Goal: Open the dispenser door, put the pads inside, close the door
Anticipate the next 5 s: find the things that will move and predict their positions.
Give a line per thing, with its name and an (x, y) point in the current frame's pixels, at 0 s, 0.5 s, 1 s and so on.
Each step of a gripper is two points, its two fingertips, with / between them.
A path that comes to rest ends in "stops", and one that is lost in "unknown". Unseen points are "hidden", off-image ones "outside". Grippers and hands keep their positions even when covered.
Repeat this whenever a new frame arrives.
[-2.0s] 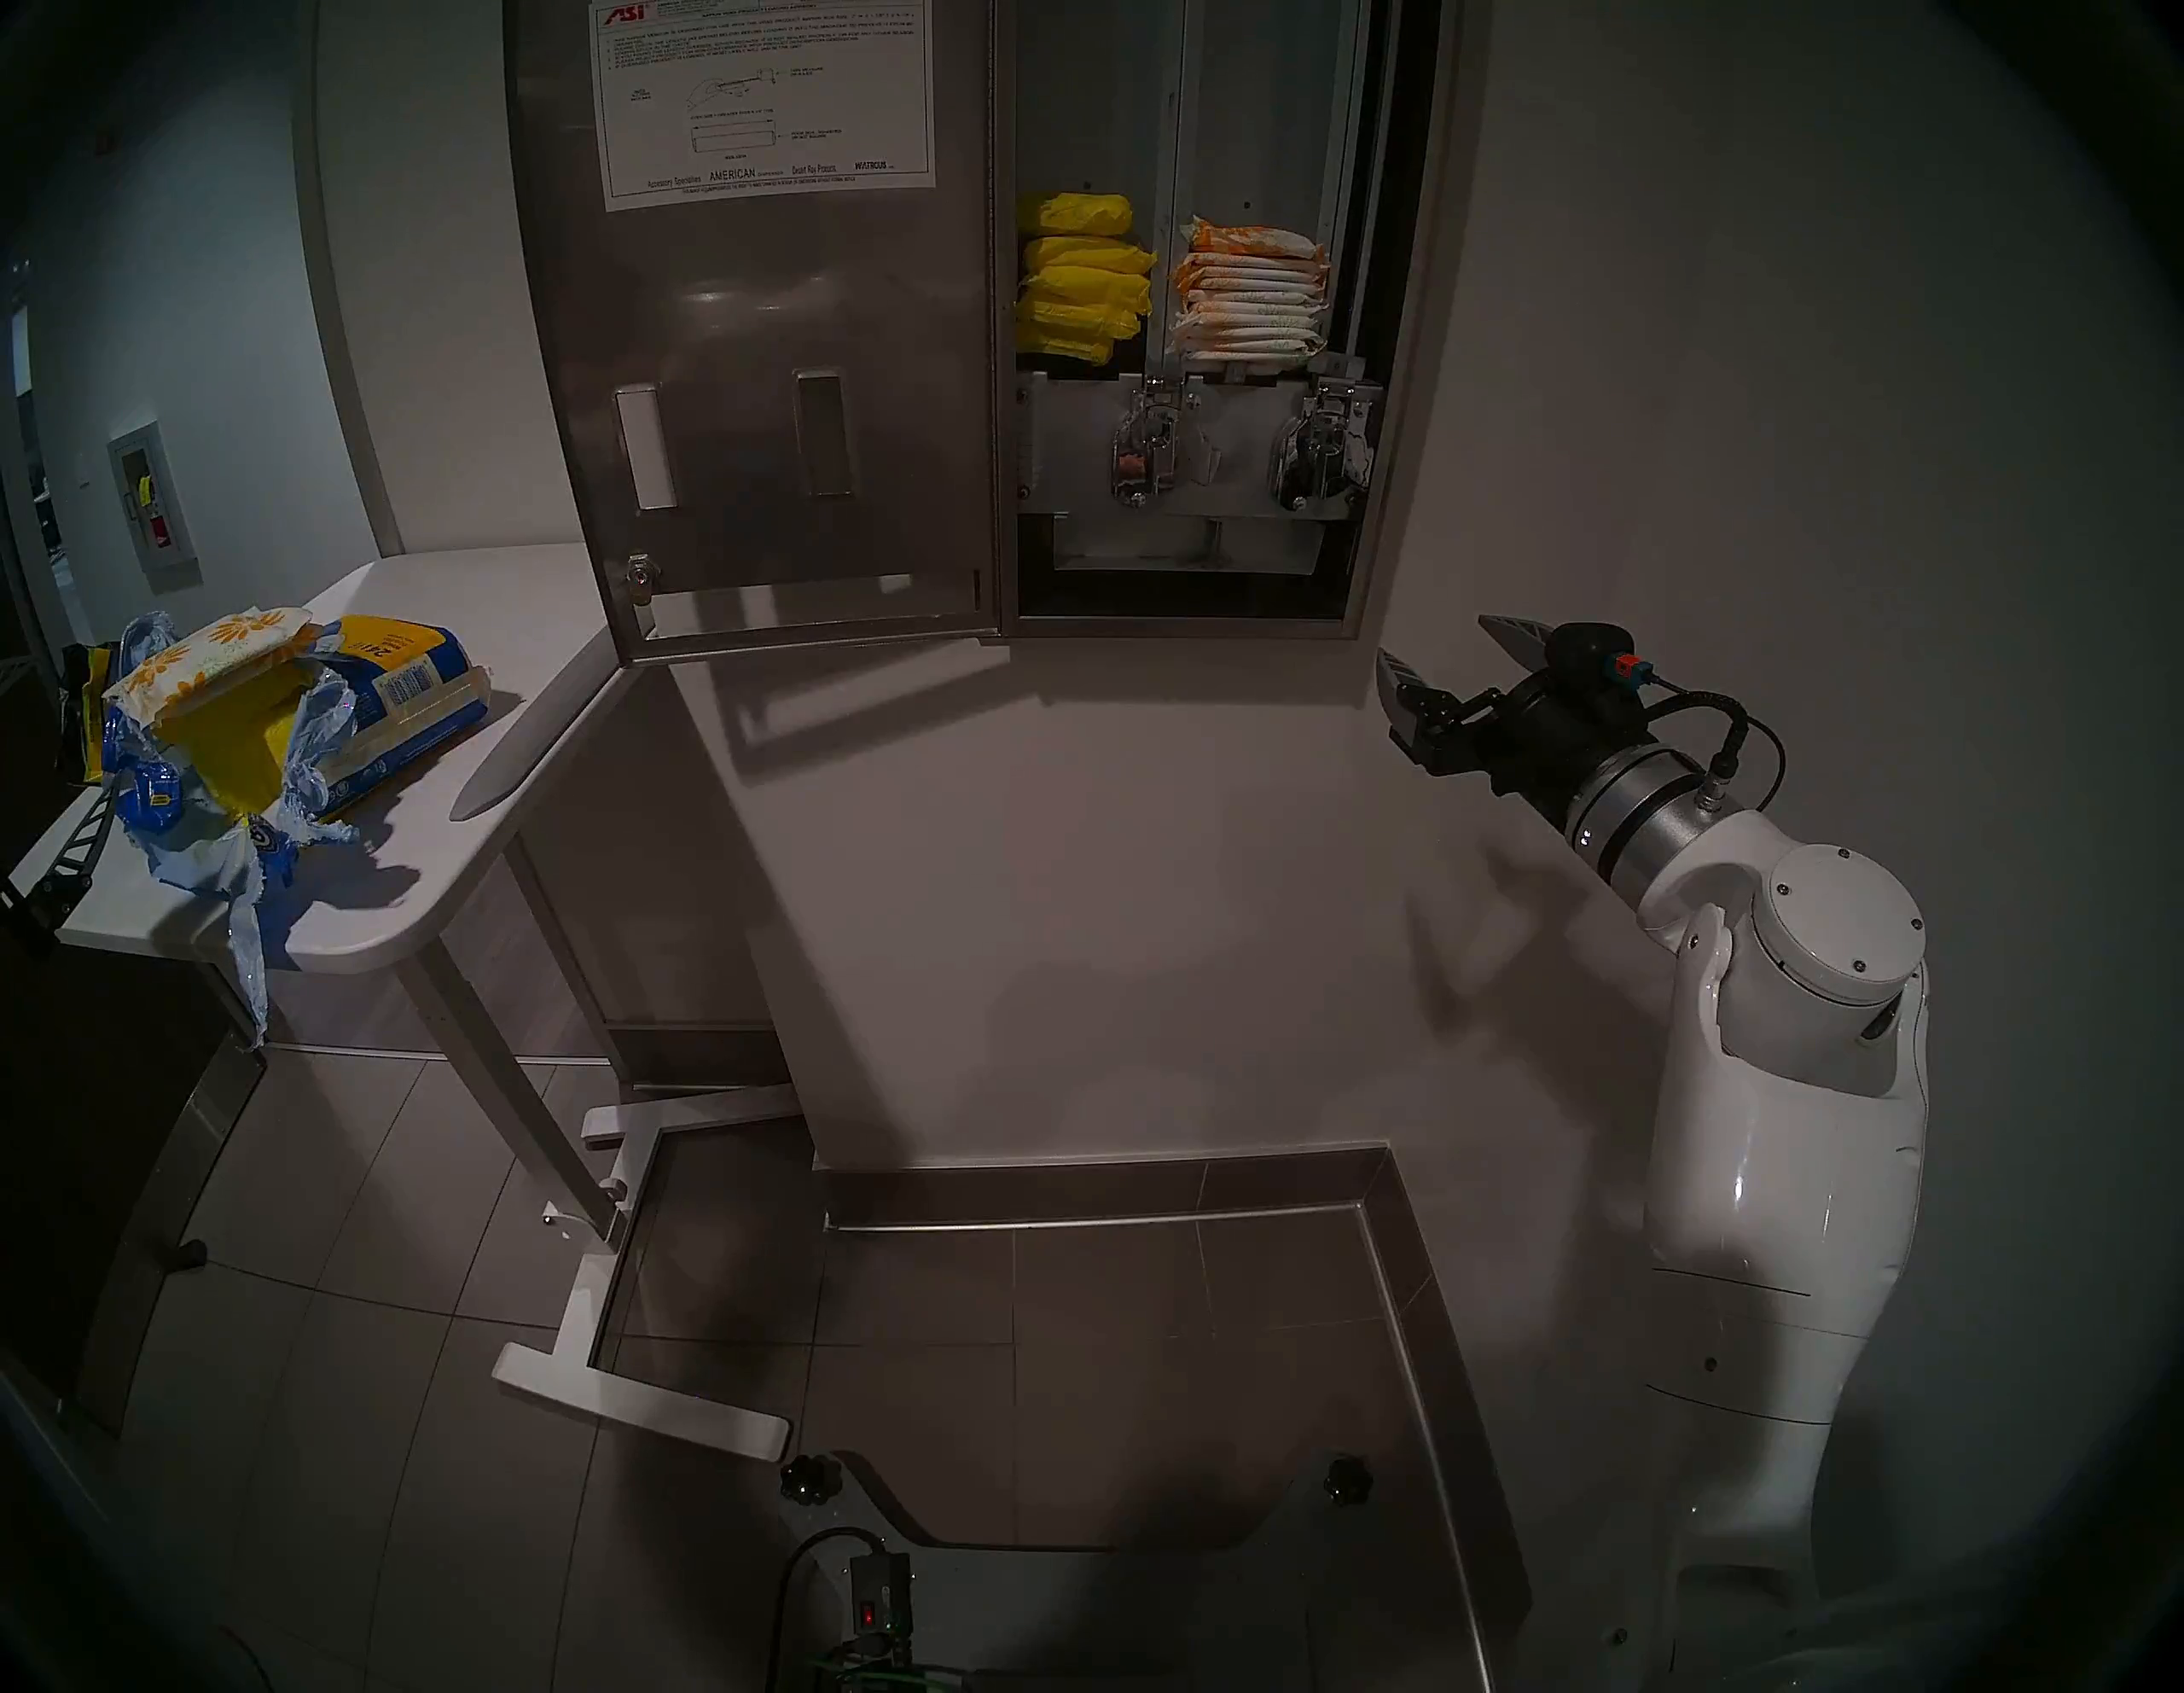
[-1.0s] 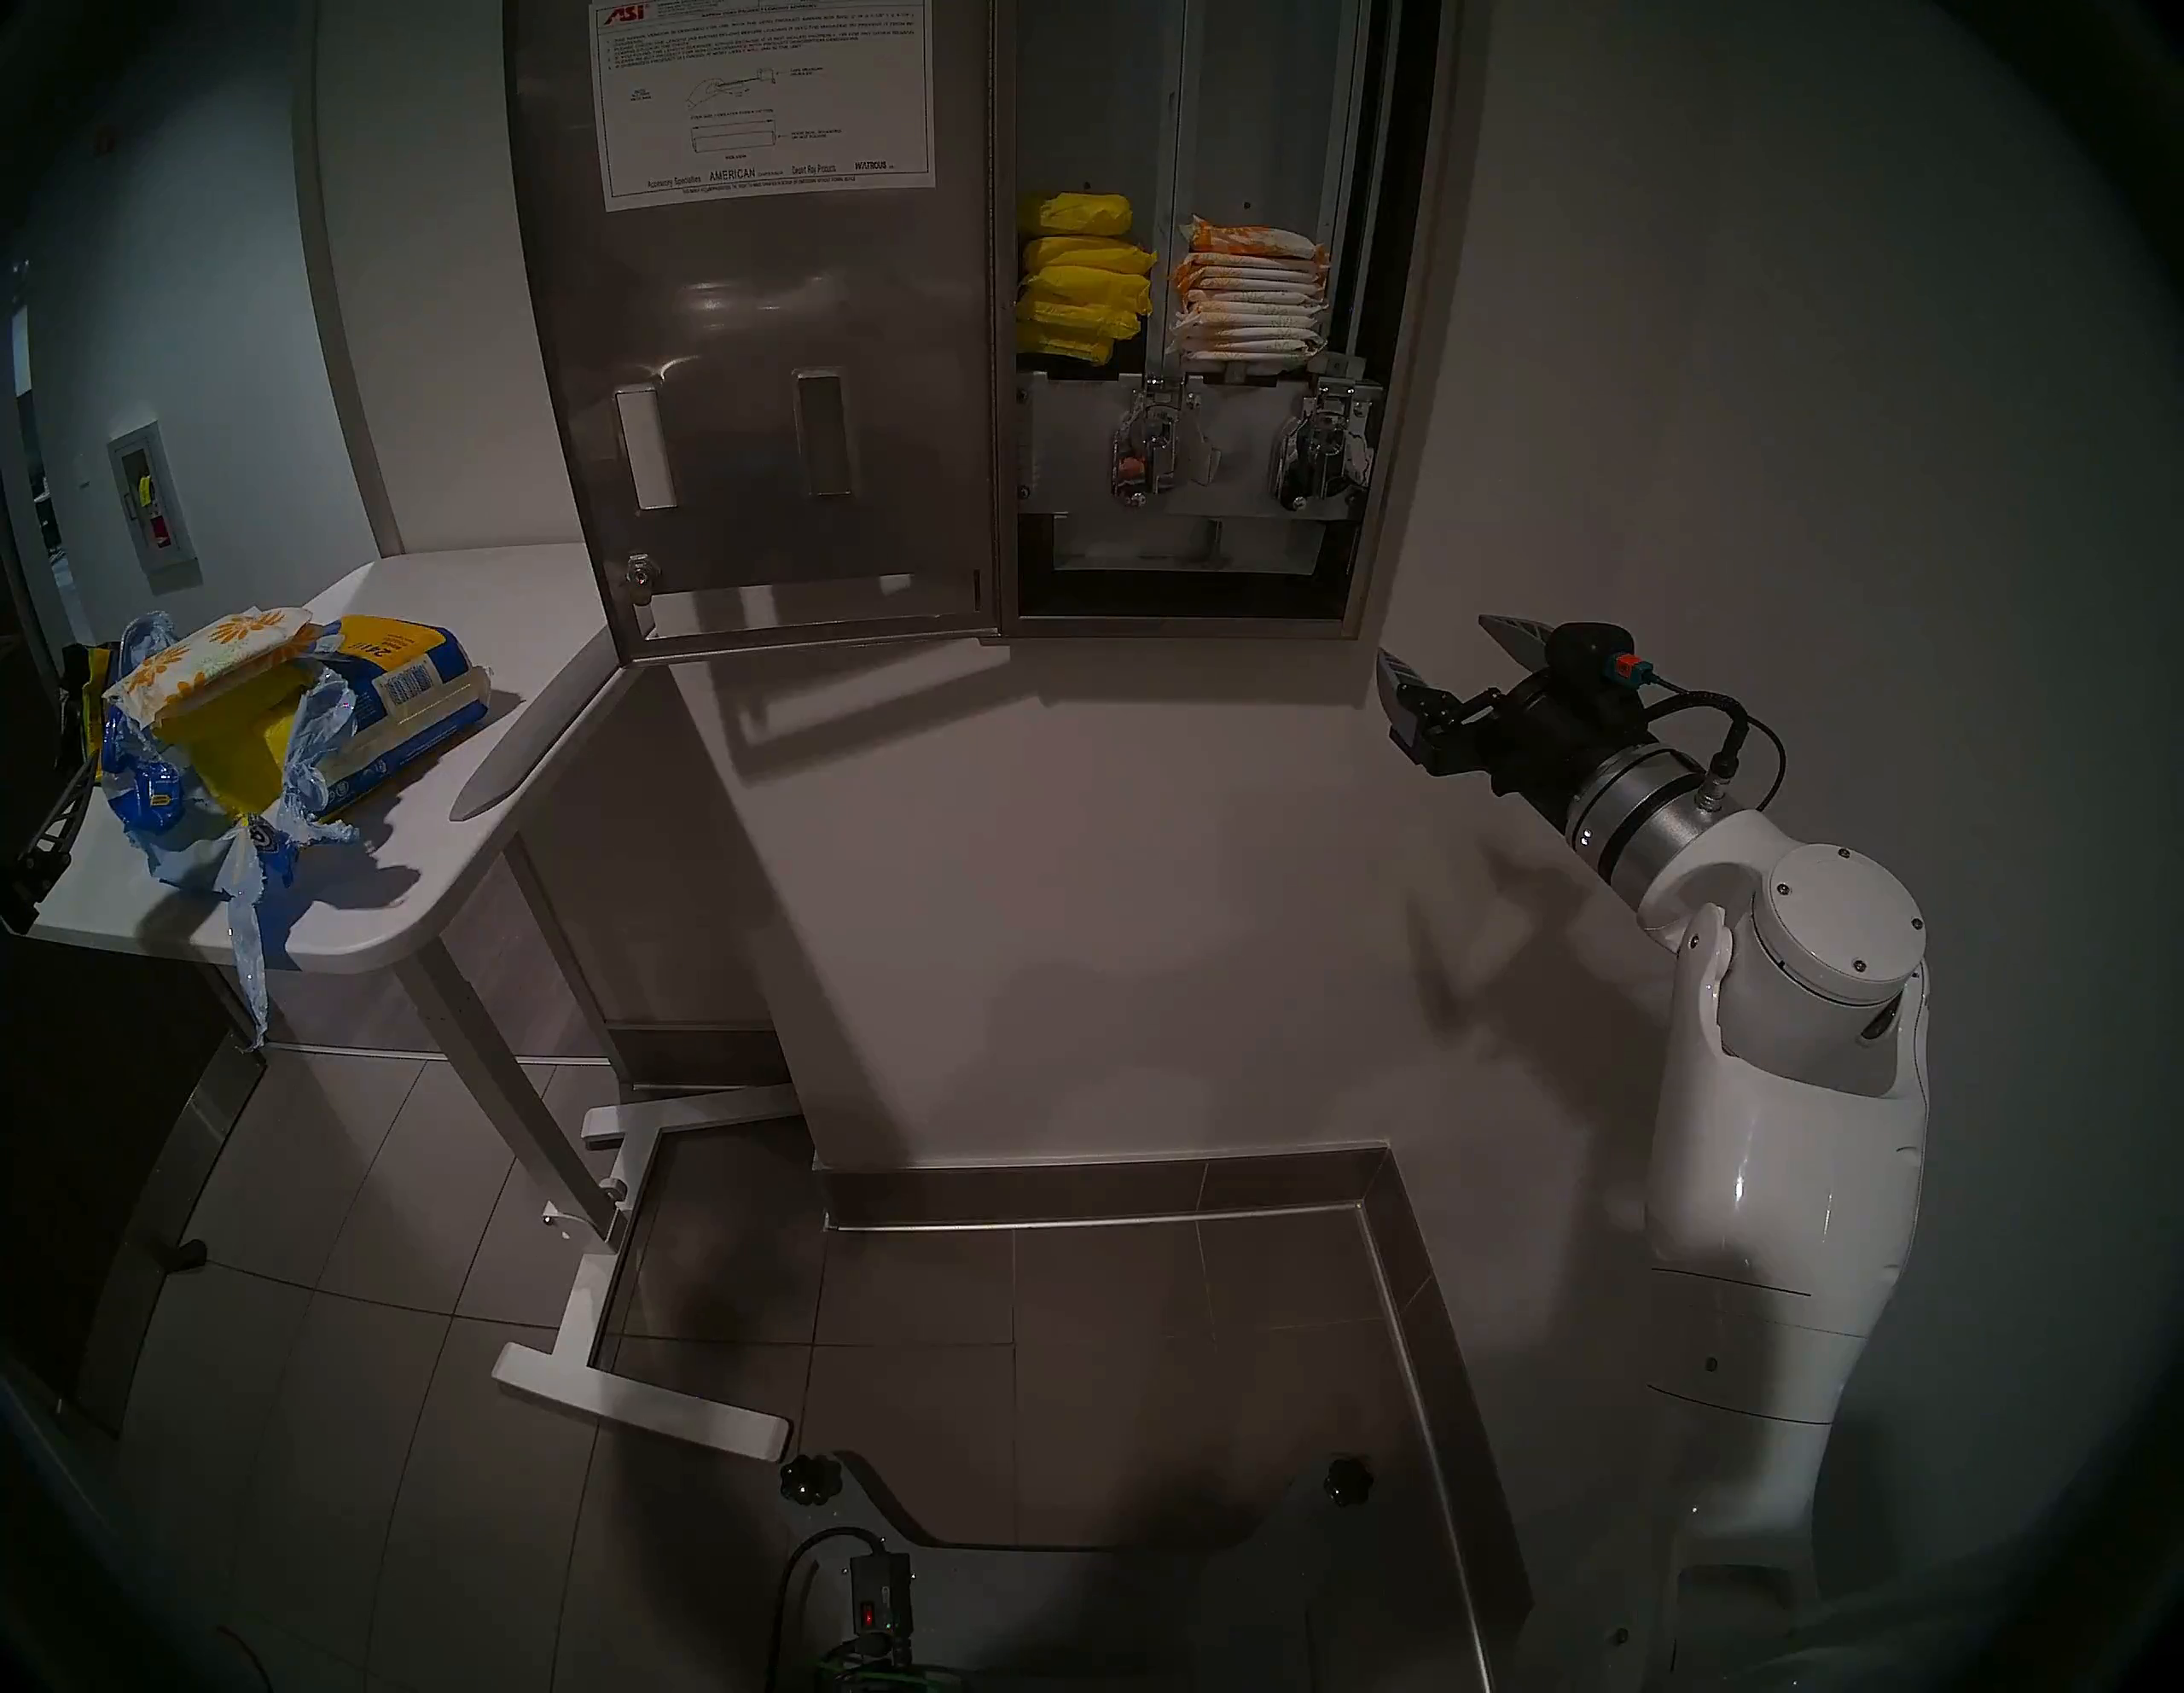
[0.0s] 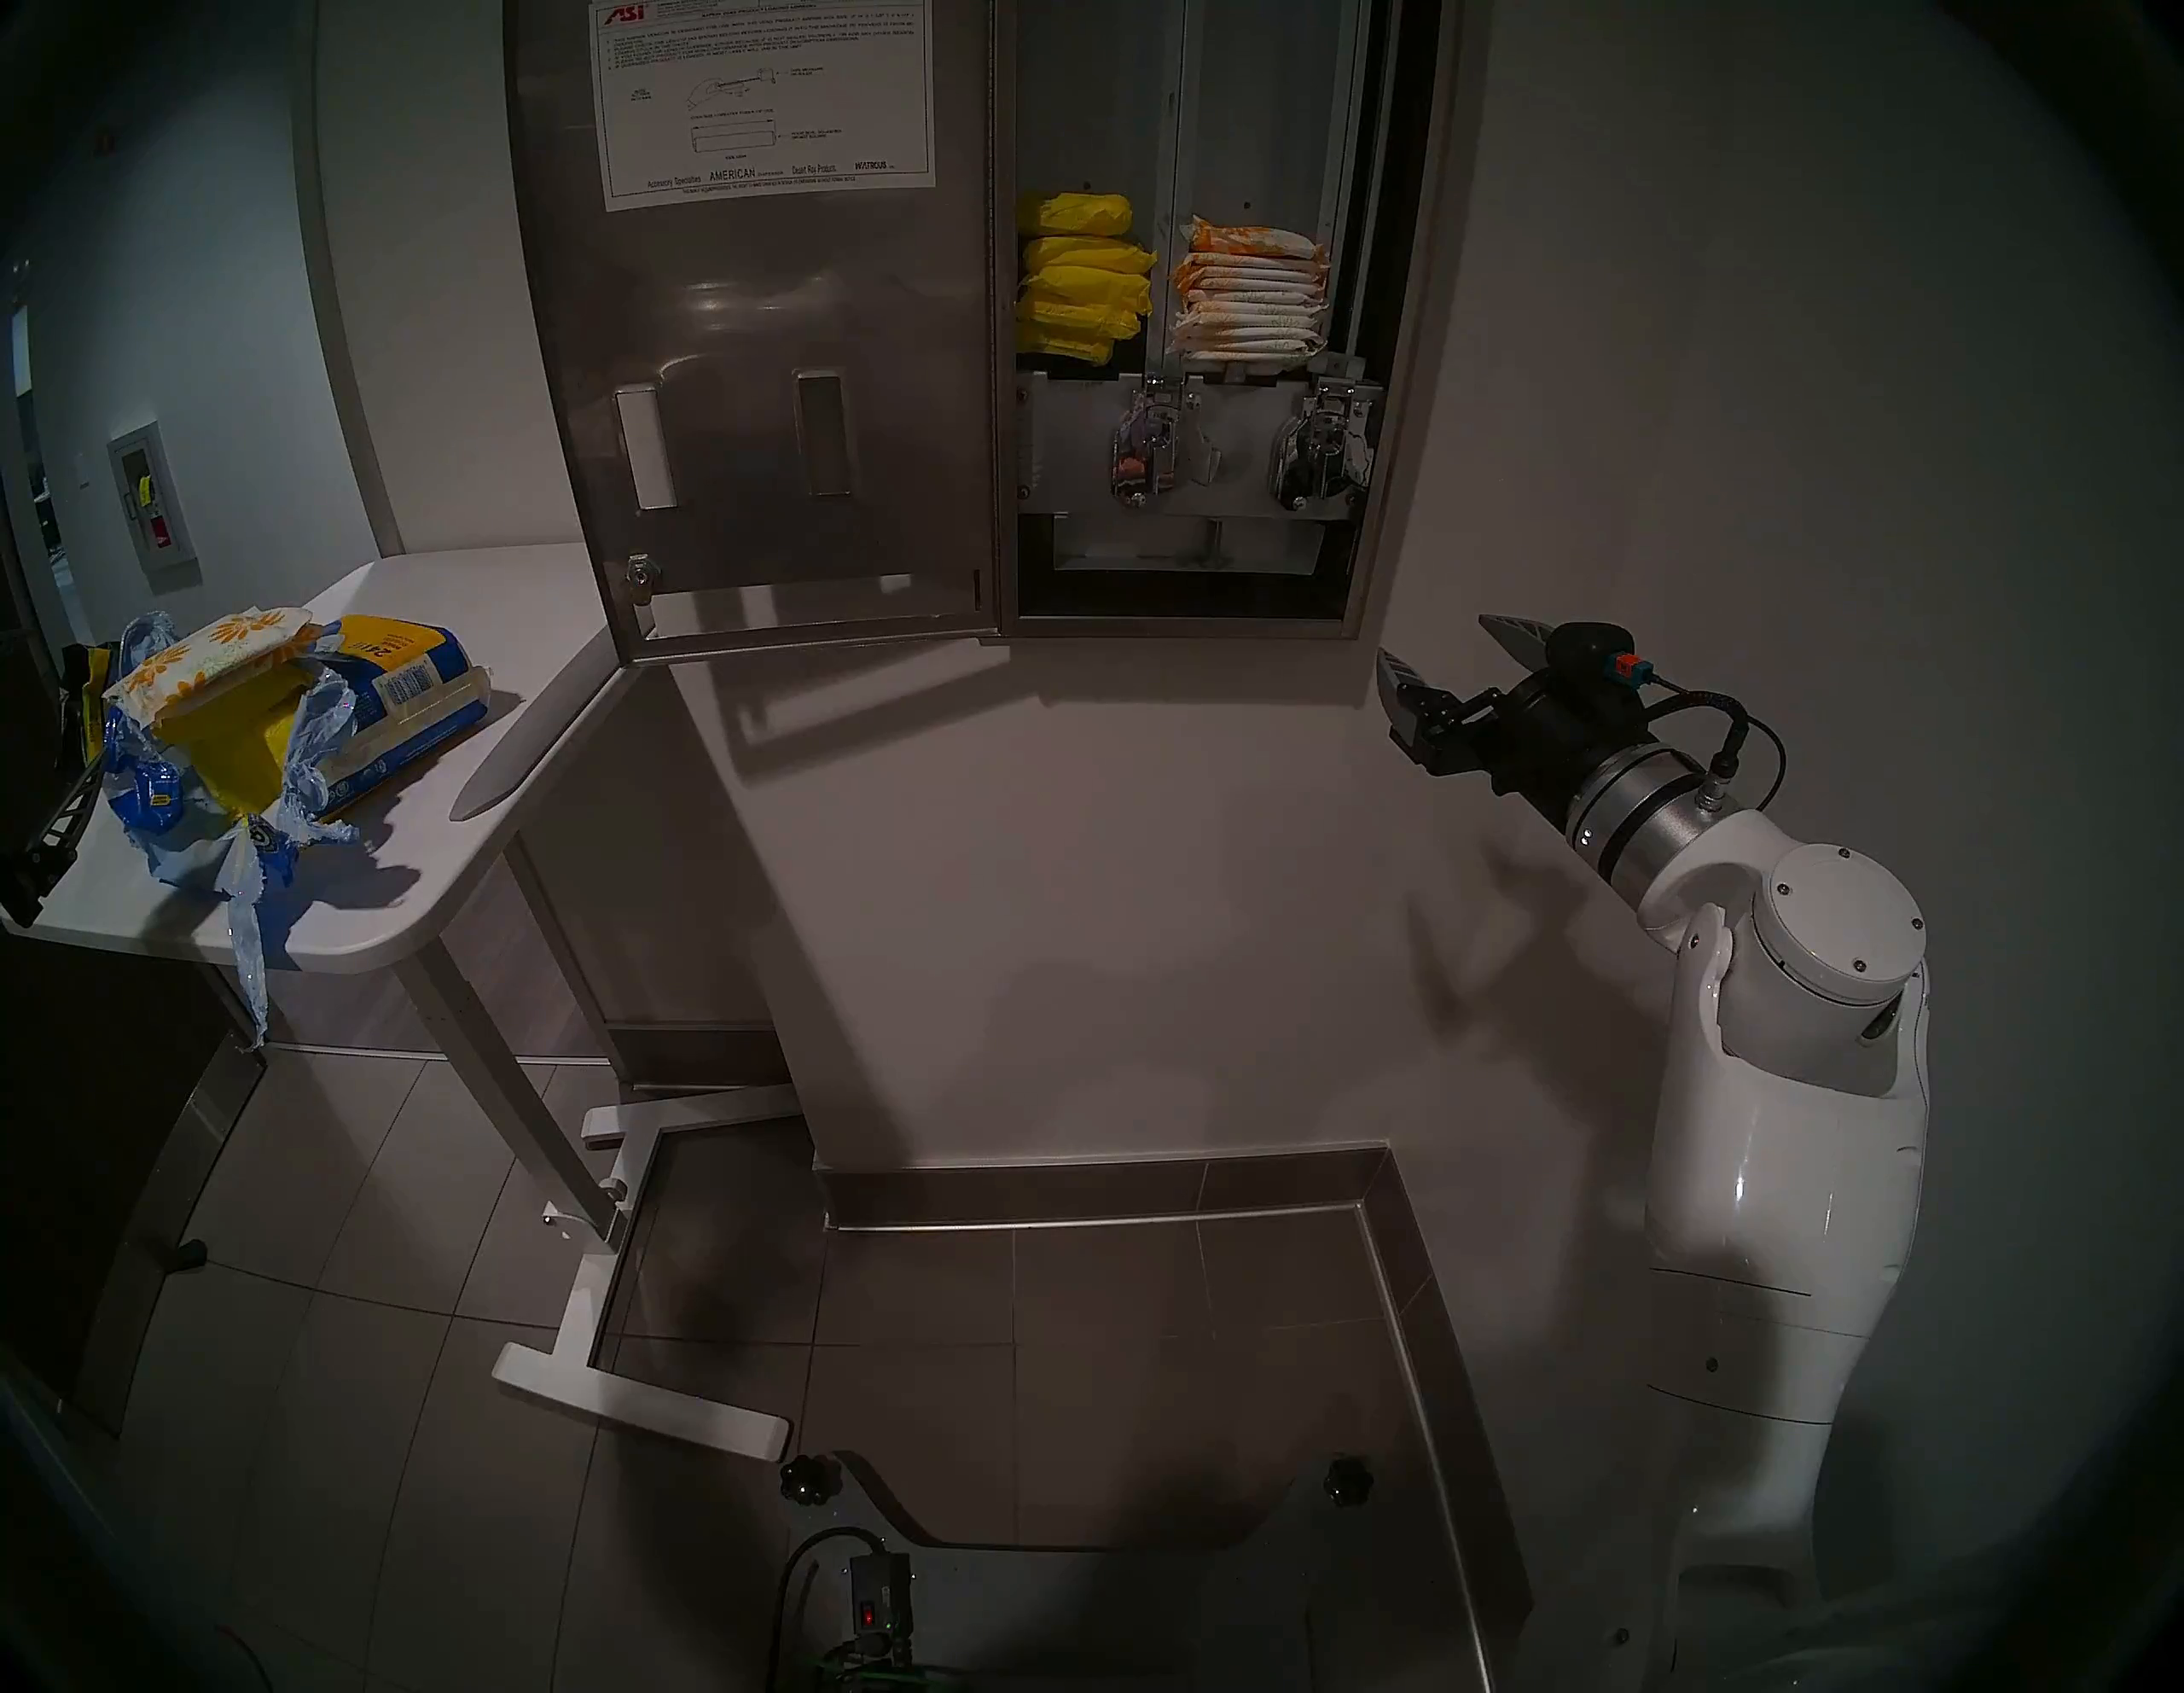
robot's left gripper: outside outside outside outside/(110, 762) outside/(123, 749) outside/(125, 744) outside/(118, 765) outside/(108, 831) outside/(109, 840) outside/(114, 815) outside/(111, 788)

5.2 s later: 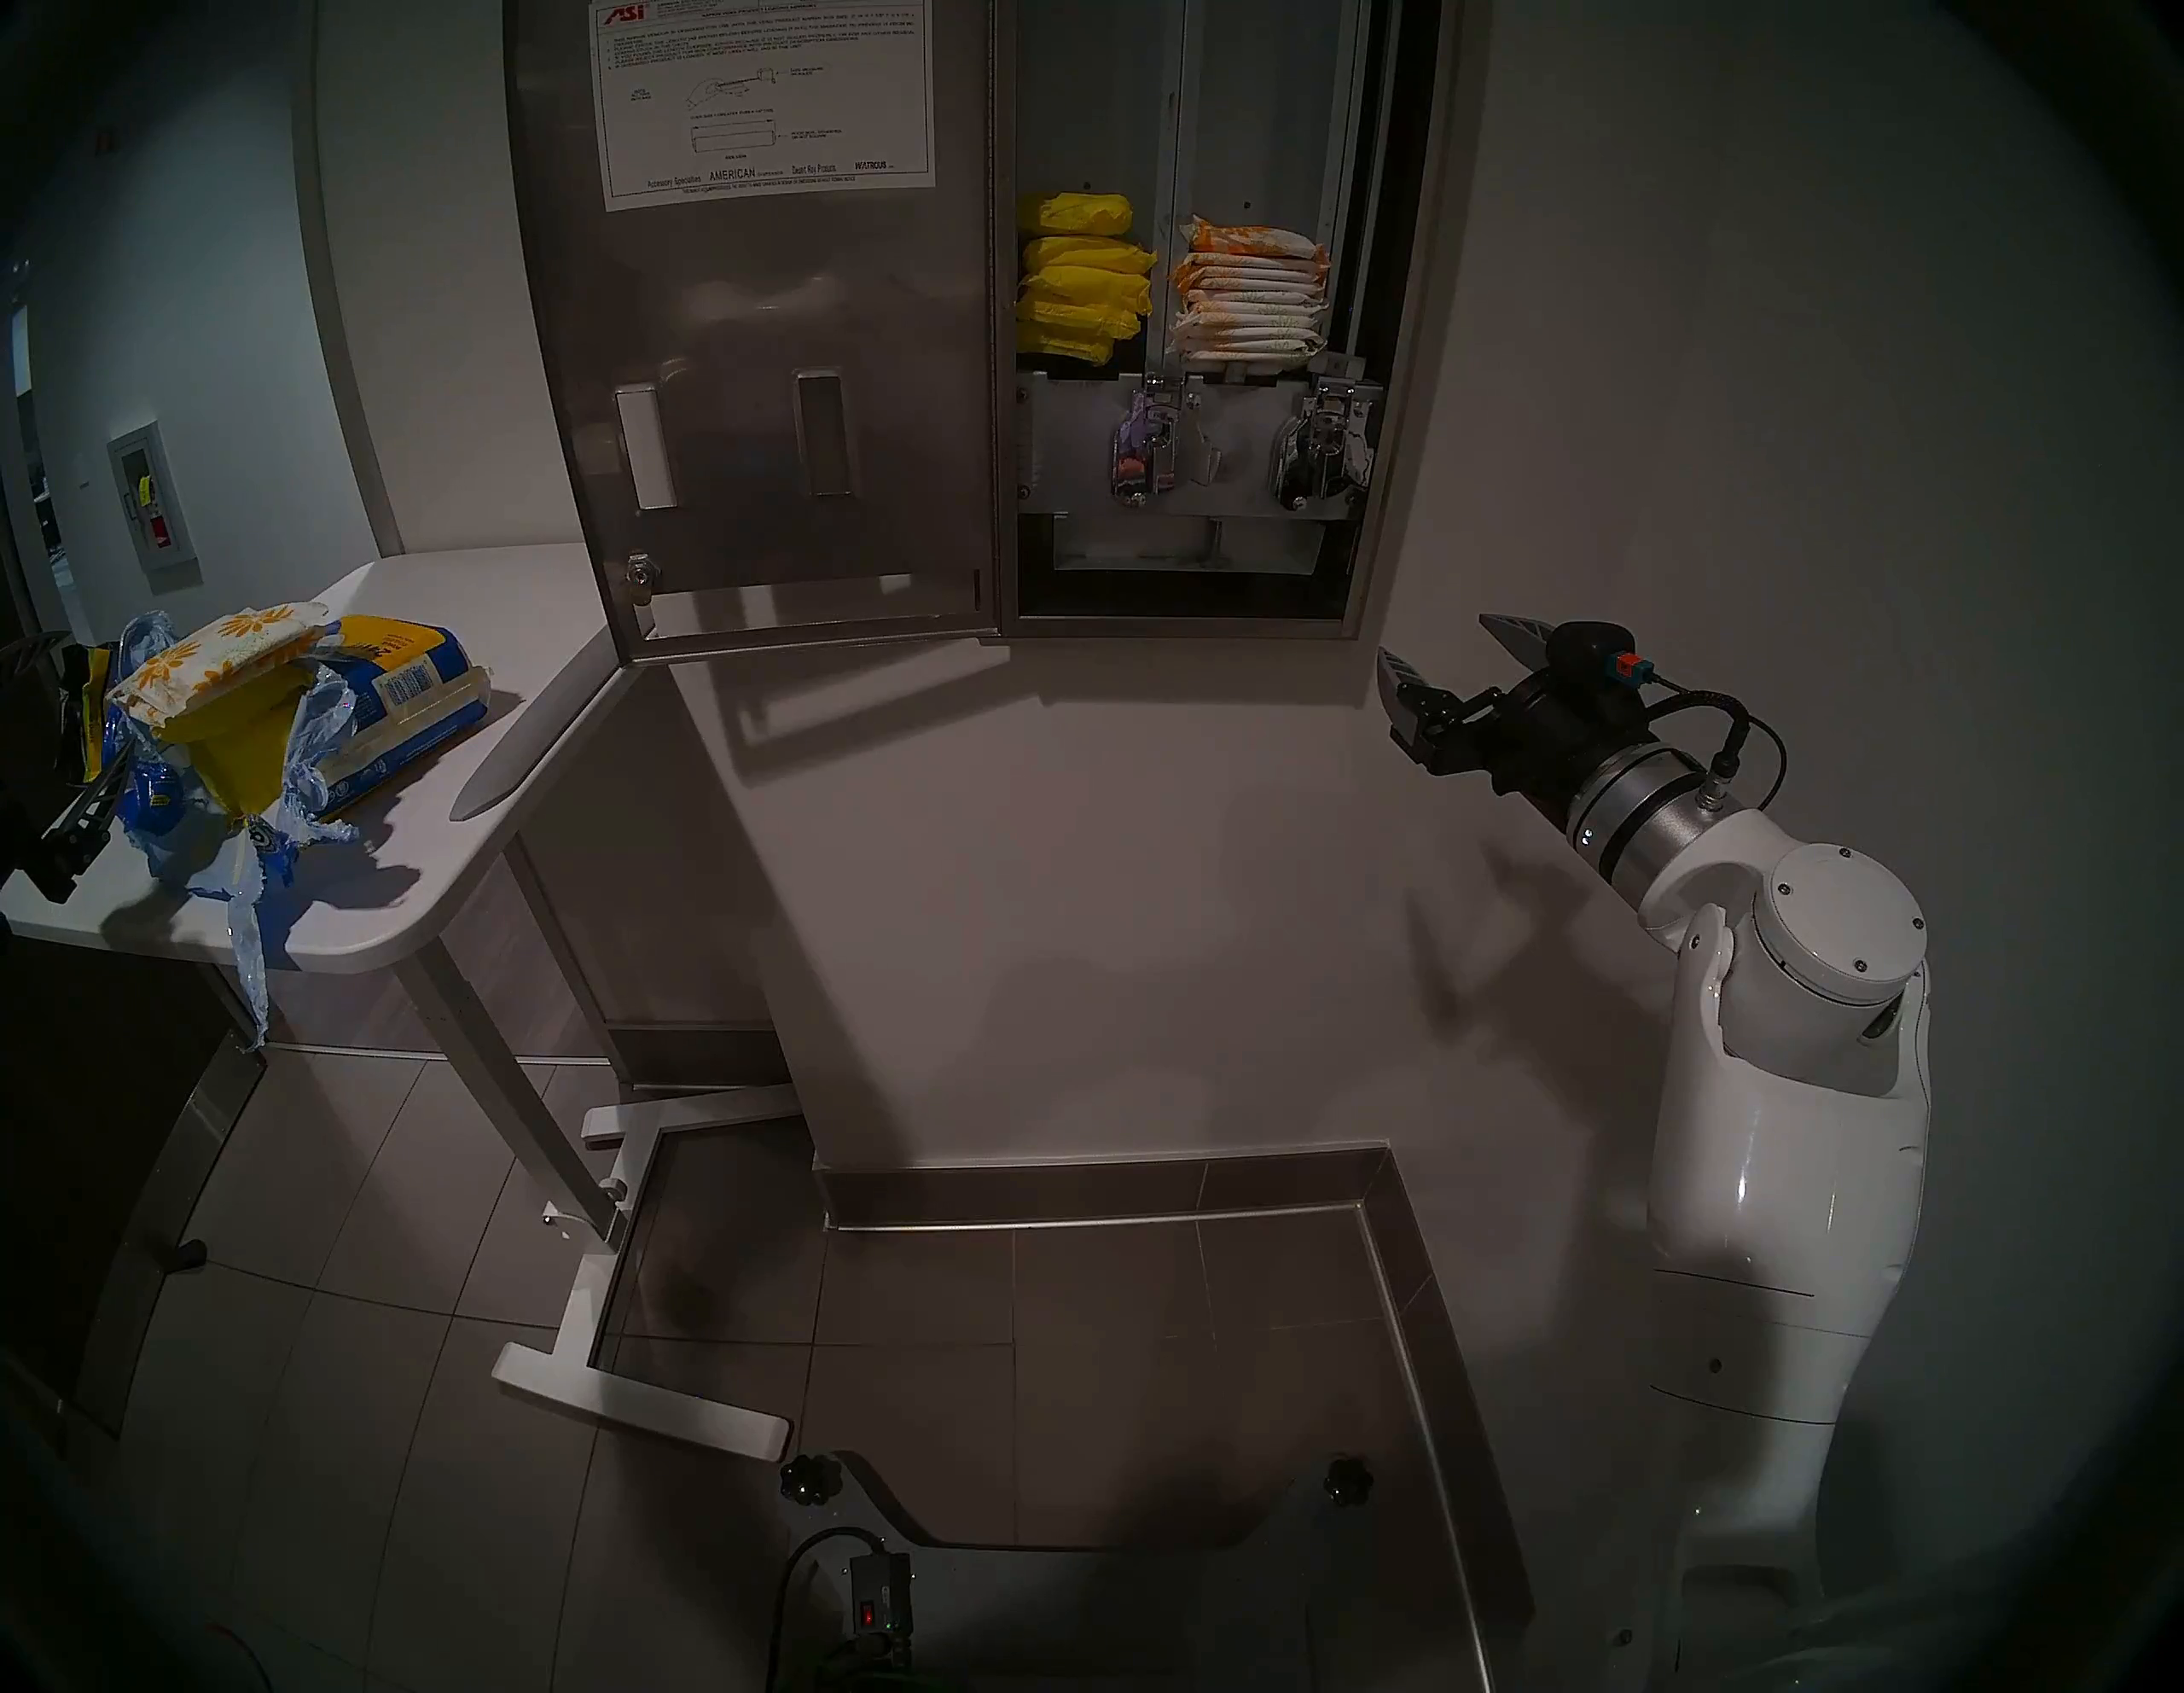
robot's left gripper: outside/(112, 782) outside/(122, 766) outside/(129, 760) outside/(144, 757) (124, 652)/(147, 748) (125, 650)/(147, 745) (124, 652)/(146, 748) (124, 688)/(132, 719) (123, 712)/(133, 741) (130, 730)/(132, 734) (122, 695)/(160, 788)

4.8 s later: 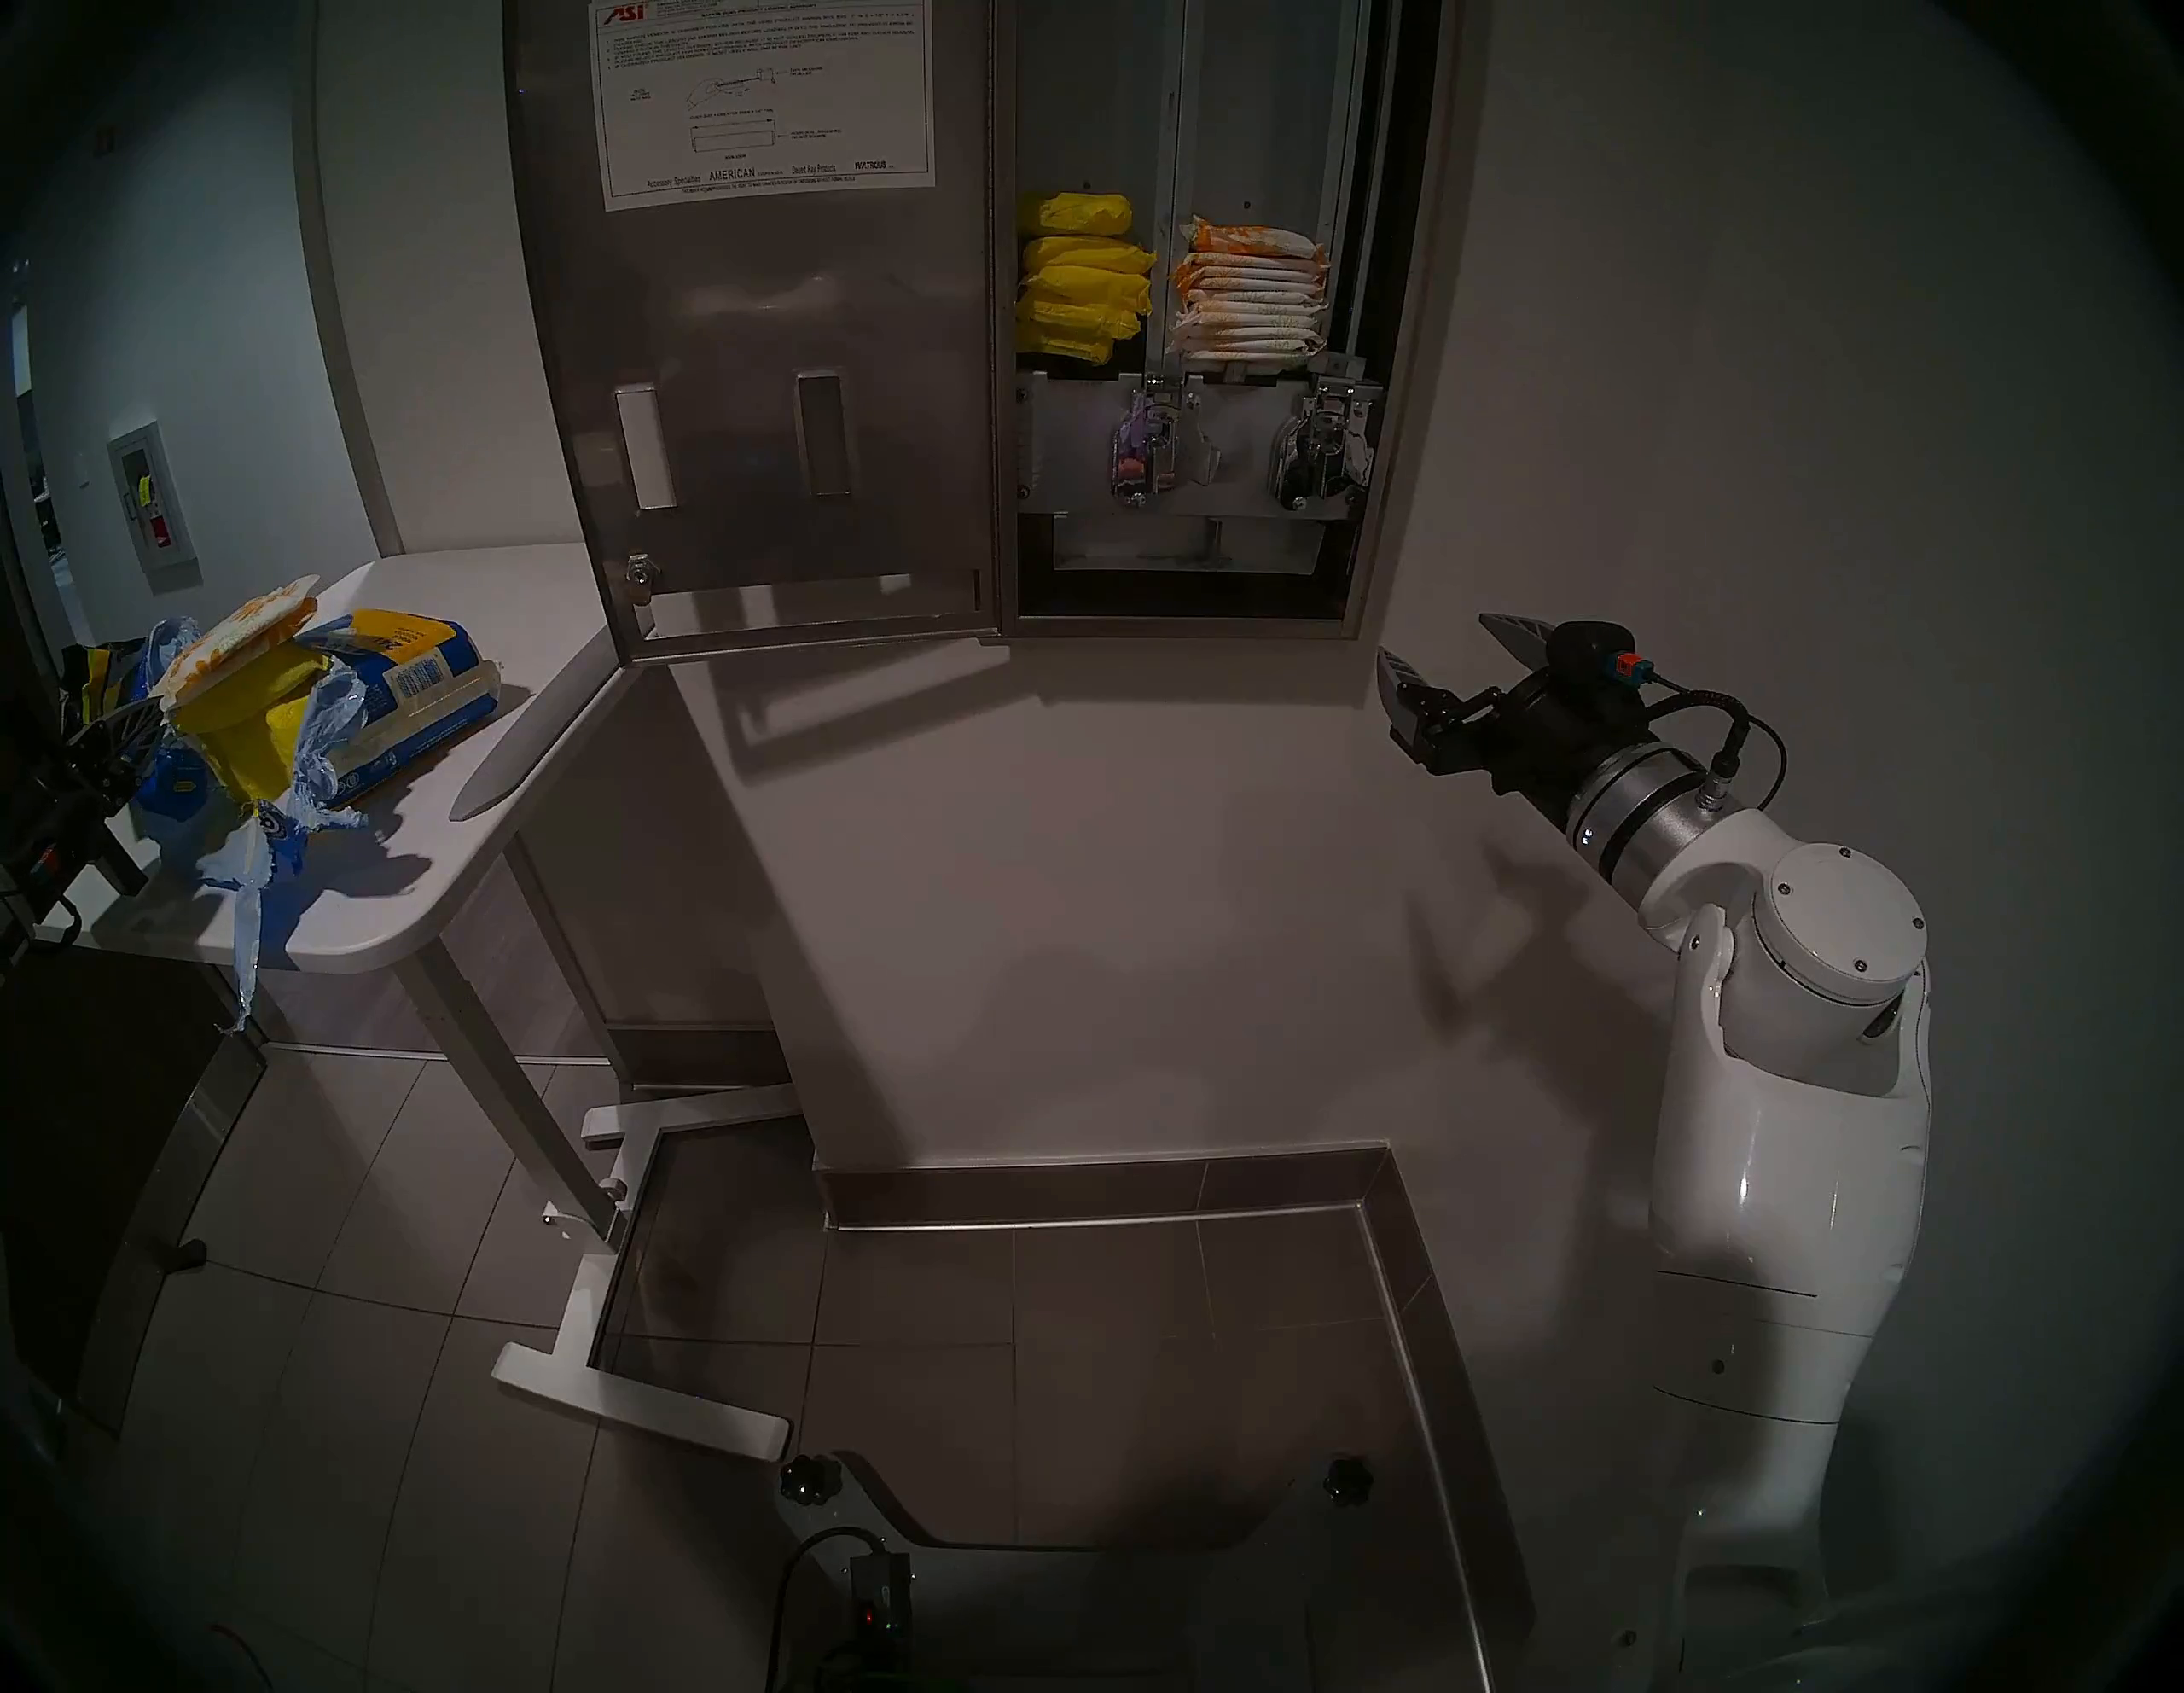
white pad with orange flowers: (239, 628) (249, 635) (252, 635) (254, 633) (255, 632) (255, 633) (253, 635) (252, 635) (252, 635) (260, 634) (296, 631)
robot's left gripper: (132, 734)/(134, 738) (125, 696)/(167, 788) (128, 662)/(167, 752) (126, 650)/(155, 737) (126, 649)/(153, 737) (123, 661)/(149, 748) outside/(133, 762) outside/(126, 752) outside/(130, 735) outside/(138, 729) outside/(147, 723)

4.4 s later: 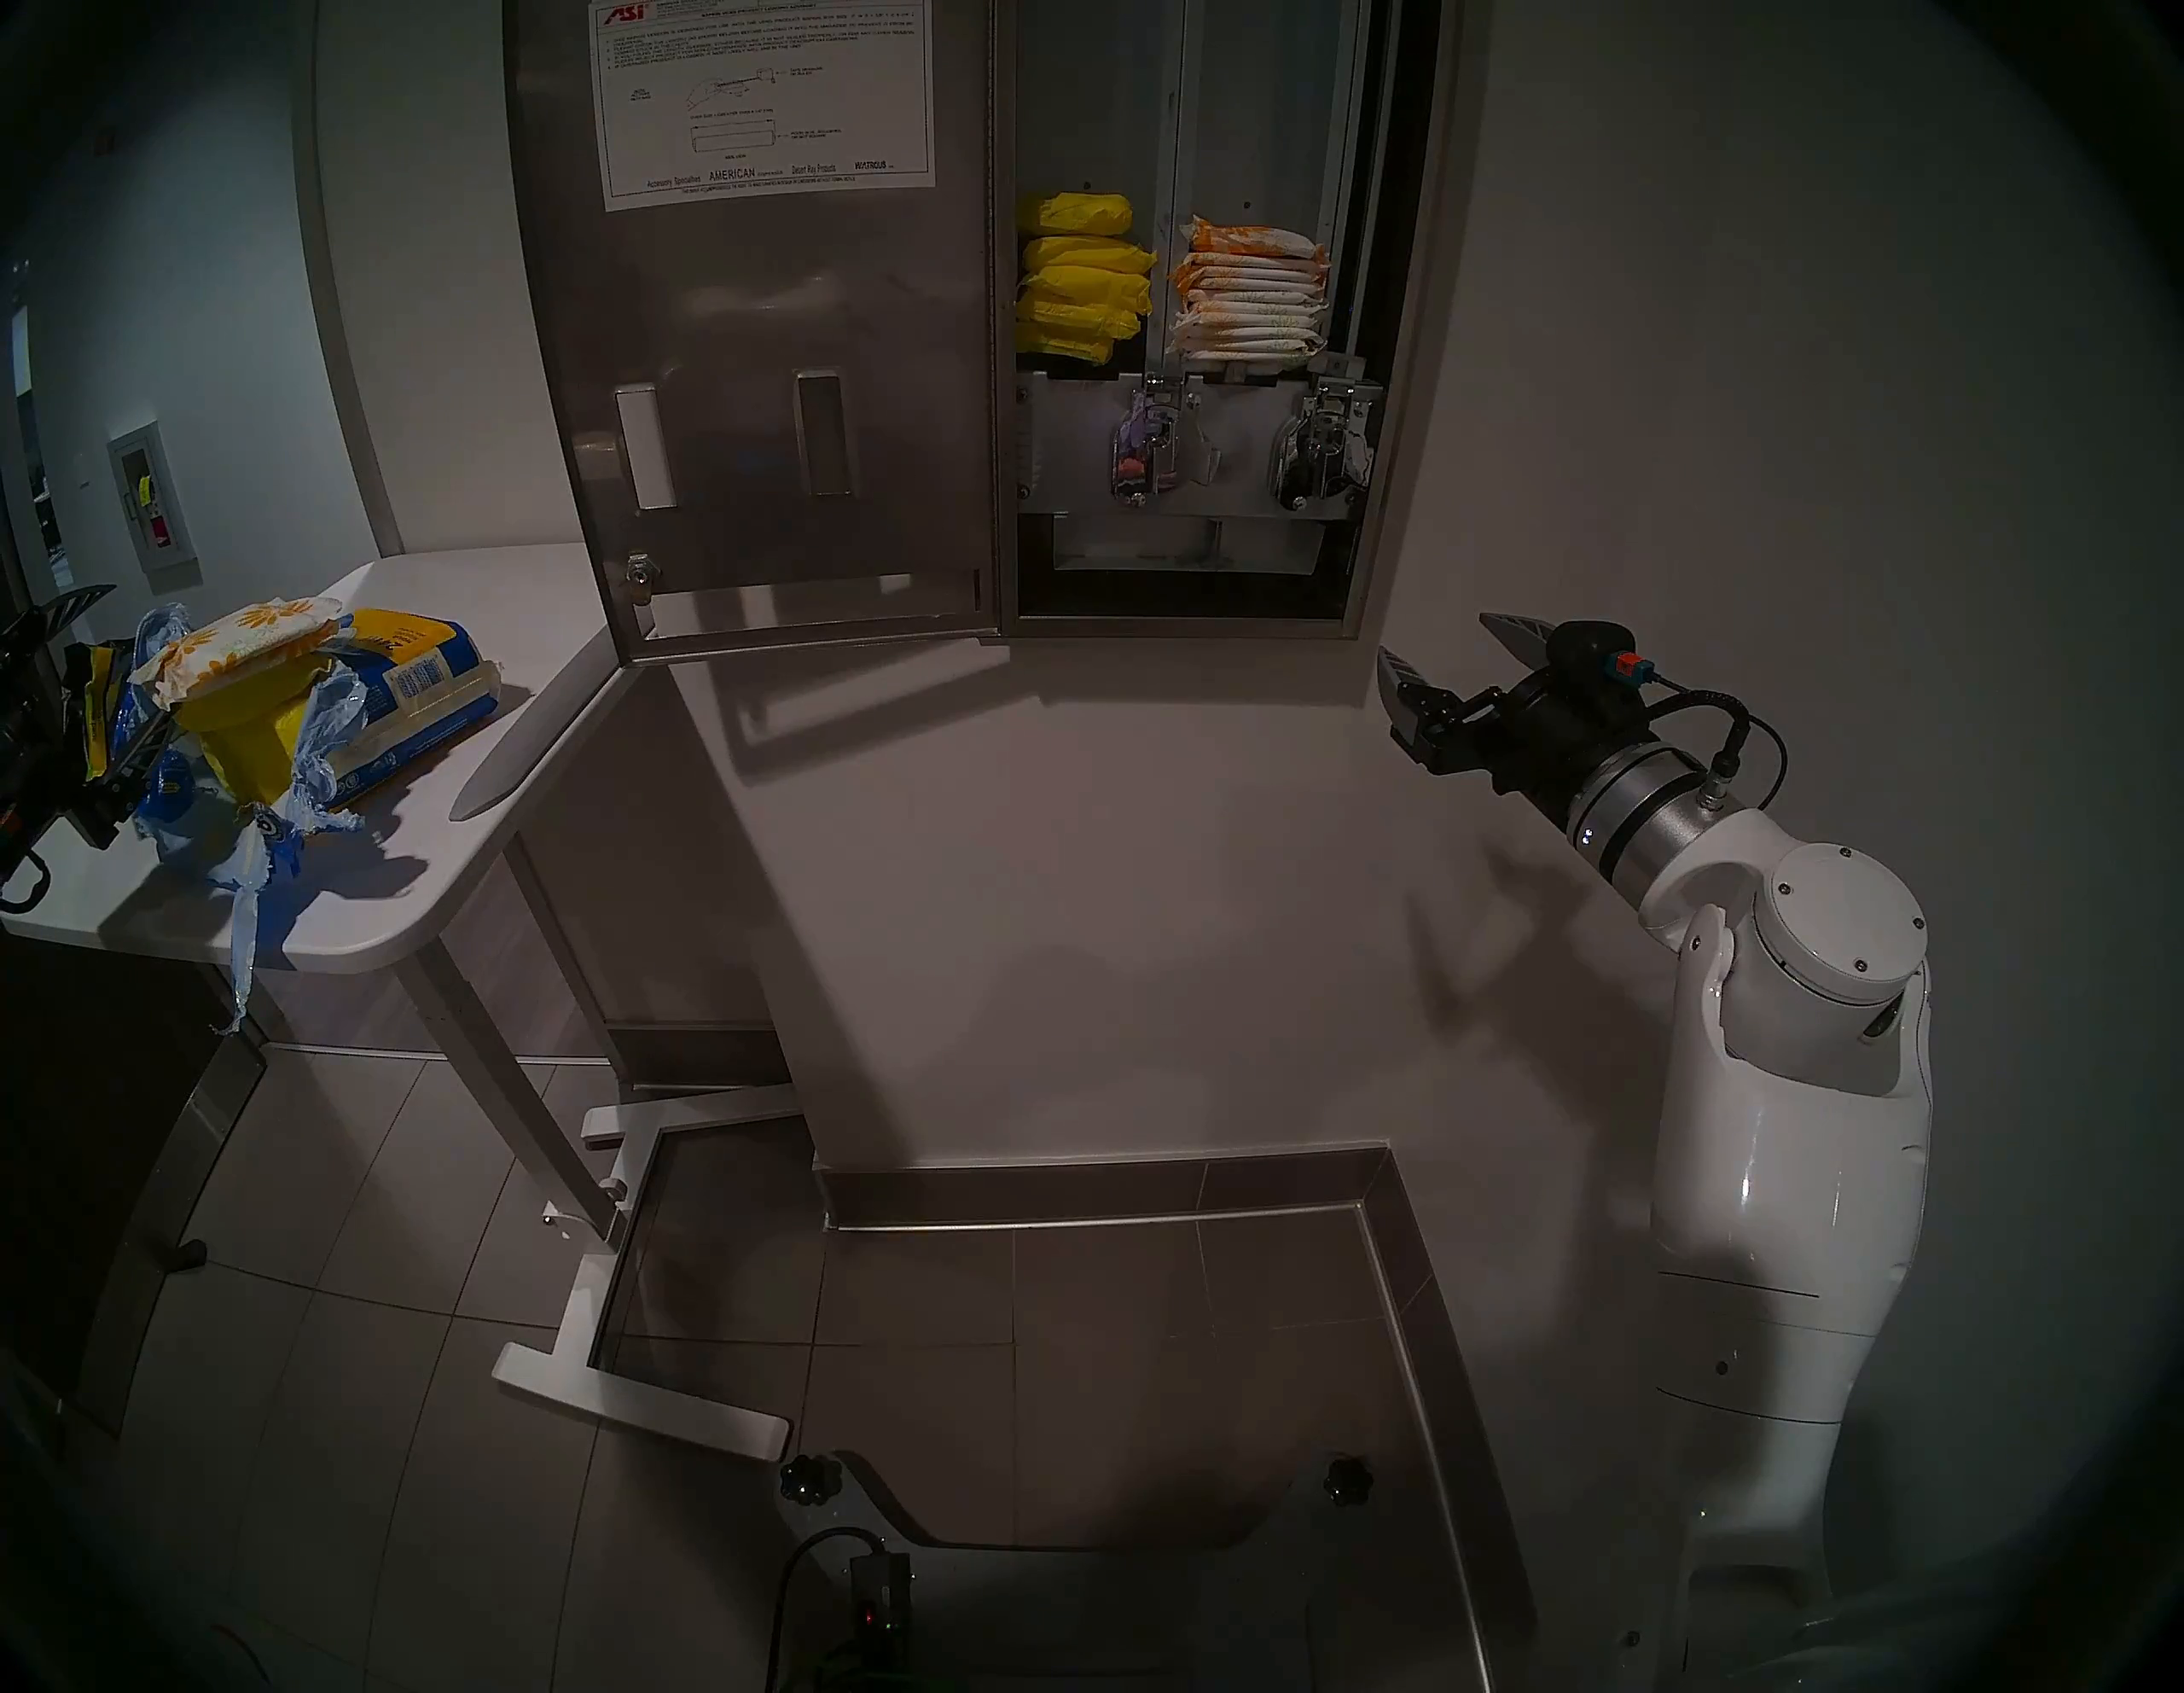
white pad with orange flowers: (249, 655) (256, 651) (263, 646) (270, 642) (270, 639) (269, 633) (262, 639) (324, 648) (462, 679) (620, 729) (769, 752)
white pad with orange flowers: (252, 635) (289, 631) (325, 628) (362, 625) (385, 621) stops
robot's left gripper: outside/(137, 730) outside/(146, 724) (128, 643)/(145, 708) (134, 661)/(148, 699) (142, 681)/(143, 685) (143, 630)/(144, 633) (145, 620)/(147, 624) (188, 586)/(191, 590) (323, 611)/(328, 616) (496, 667)/(500, 672) (683, 706)/(686, 711)

